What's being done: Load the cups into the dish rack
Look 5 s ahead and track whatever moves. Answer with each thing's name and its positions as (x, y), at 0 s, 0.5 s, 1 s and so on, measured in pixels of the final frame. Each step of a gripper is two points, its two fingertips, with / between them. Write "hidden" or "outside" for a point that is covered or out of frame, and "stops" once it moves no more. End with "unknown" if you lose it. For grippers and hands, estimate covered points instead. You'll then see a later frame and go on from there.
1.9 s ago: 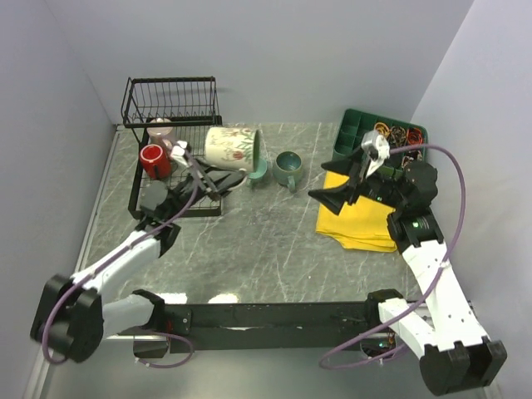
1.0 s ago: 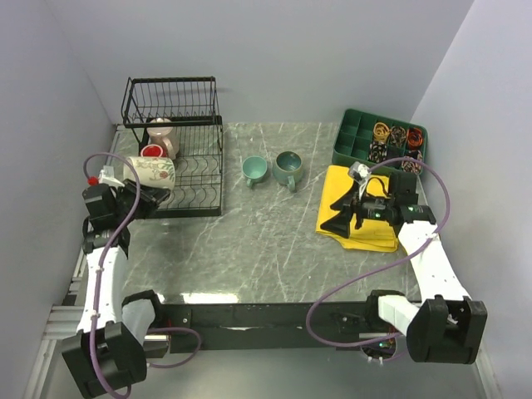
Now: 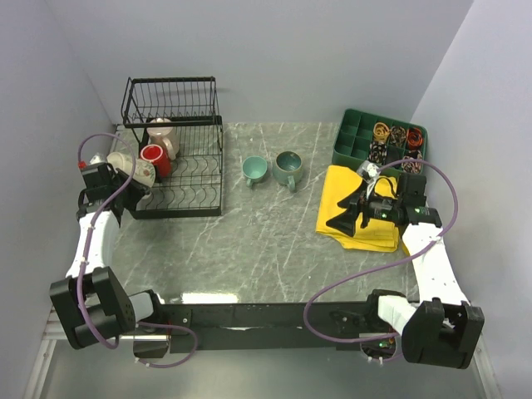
cream floral mug: (132, 170) (137, 172) (140, 174) (144, 177) (147, 179) stops
robot's left gripper: (145, 191)/(148, 188) (150, 191)/(152, 189) (149, 197)/(153, 194) (151, 200)/(155, 198) (150, 202)/(154, 200) (155, 202)/(159, 200) (149, 197)/(163, 191) (131, 183)/(157, 171) (158, 193)/(184, 187) (171, 190)/(195, 189) (177, 191)/(201, 191)
robot's right gripper: (327, 222)/(337, 204) (328, 220)/(339, 203) (330, 220)/(341, 203) (332, 218)/(344, 202) (333, 217)/(346, 201) (335, 216)/(348, 201) (336, 216)/(349, 200) (339, 215)/(353, 200) (341, 214)/(355, 200) (387, 211)/(415, 203) (420, 241)/(450, 235)

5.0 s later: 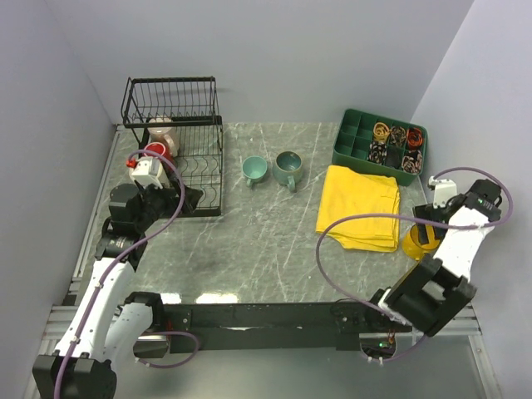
yellow mug: (417, 242) (417, 242) (417, 241) (416, 232) (360, 202) (307, 158) (288, 167) (291, 167) (288, 166) (251, 164) (202, 166)
robot's left gripper: (177, 191)/(201, 191) (177, 192)/(201, 192) (178, 192)/(201, 192) (182, 193)/(205, 194) (220, 197)/(229, 196) (262, 199)/(261, 197) (296, 190)/(291, 183) (305, 191)/(303, 187) (303, 192)/(303, 191) (264, 186)/(265, 186) (207, 186)/(210, 185)
robot's right gripper: (420, 240)/(450, 235) (429, 236)/(443, 231) (422, 236)/(428, 233) (426, 229)/(428, 228) (372, 192)/(374, 190) (315, 149)/(317, 148) (292, 162)/(294, 161) (293, 159)/(295, 158) (291, 172)/(299, 161) (316, 211)/(328, 185) (328, 217)/(342, 195)

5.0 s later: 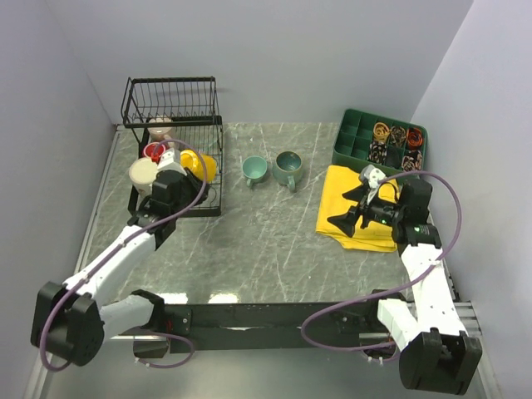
yellow mug: (199, 166) (189, 159) (187, 147) (183, 147) (181, 148) (188, 145) hidden (193, 144) stops
robot's left gripper: (205, 186)/(208, 185) (191, 177)/(195, 176) (193, 161)/(196, 160) (191, 166)/(194, 164) (190, 165)/(193, 164) (199, 166)/(202, 164) (197, 167)/(207, 162) (193, 169)/(210, 162) (191, 170)/(202, 166) (189, 164)/(189, 164) (191, 155)/(191, 155)

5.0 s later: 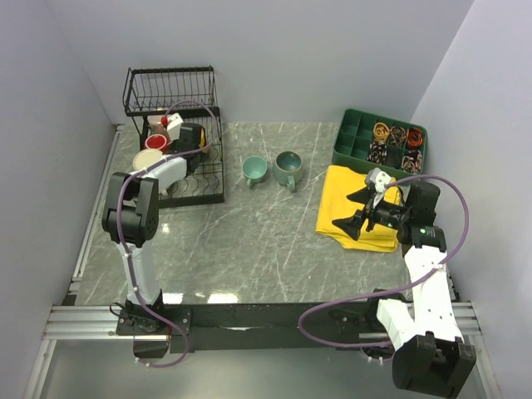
large speckled green mug: (288, 169) (288, 169) (288, 169) (288, 169) (288, 169) (288, 169) (288, 169) (289, 171) (297, 175) (316, 134) (316, 124)
robot's left gripper: (191, 154)/(191, 154) (192, 158)/(192, 158) (191, 150)/(193, 149) (169, 162)/(194, 152) (162, 186)/(189, 183) (163, 187)/(191, 184) (164, 188)/(192, 185) (172, 185)/(199, 184) (222, 188)/(231, 184) (276, 175)/(277, 171) (311, 155)/(307, 151)
robot's right gripper: (332, 220)/(347, 197) (333, 220)/(346, 196) (332, 221)/(346, 197) (334, 217)/(348, 196) (305, 177)/(323, 165) (290, 149)/(309, 145) (291, 161)/(305, 154) (294, 167)/(296, 166) (304, 169)/(306, 168) (324, 119)/(326, 118) (315, 112)/(316, 111)

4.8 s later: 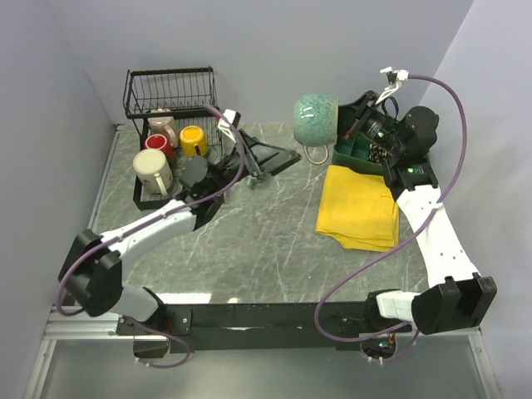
large speckled green mug: (316, 123) (315, 125) (317, 123) (303, 133) (256, 147) (207, 163) (187, 166) (186, 162) (187, 158) (188, 154) (192, 152)
robot's left gripper: (300, 156)/(297, 153) (321, 154)/(321, 151) (329, 155)/(330, 153) (325, 163)/(325, 162) (274, 173)/(275, 171) (207, 180)/(210, 177) (200, 185)/(204, 181) (199, 180)/(203, 176) (200, 181)/(203, 177) (203, 172)/(206, 169) (204, 168)/(208, 165)
robot's right gripper: (317, 110)/(318, 109) (315, 111)/(317, 111) (318, 111)/(319, 110) (312, 127)/(318, 123) (314, 181)/(327, 159) (328, 210)/(341, 196) (334, 207)/(349, 190) (336, 206)/(351, 190) stops

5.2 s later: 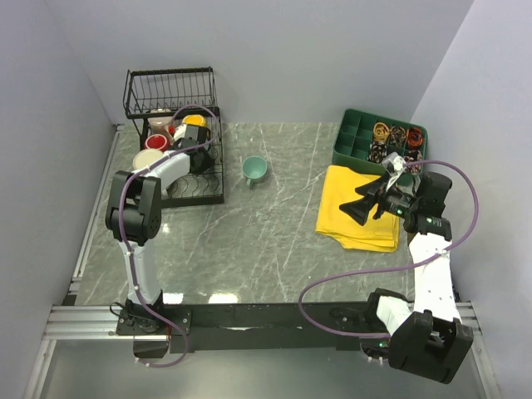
small teal cup: (254, 170) (254, 170) (254, 170) (254, 170) (254, 170) (254, 170) (255, 172) (260, 177) (276, 149) (272, 148) (268, 150)
robot's left gripper: (202, 169)/(208, 165) (195, 170)/(209, 161) (191, 166)/(212, 155) (185, 175)/(210, 168) (175, 189)/(201, 187) (177, 191)/(203, 189) (179, 190)/(204, 189) (206, 190)/(221, 187) (247, 187)/(247, 185) (275, 172)/(271, 176) (283, 176)/(283, 176)
robot's right gripper: (340, 205)/(355, 189) (340, 205)/(355, 189) (342, 206)/(357, 191) (327, 206)/(342, 189) (268, 172)/(288, 163) (256, 163)/(274, 161) (260, 169)/(264, 169) (267, 180)/(267, 180) (283, 130)/(283, 130) (276, 142)/(276, 142) (273, 144)/(273, 144)

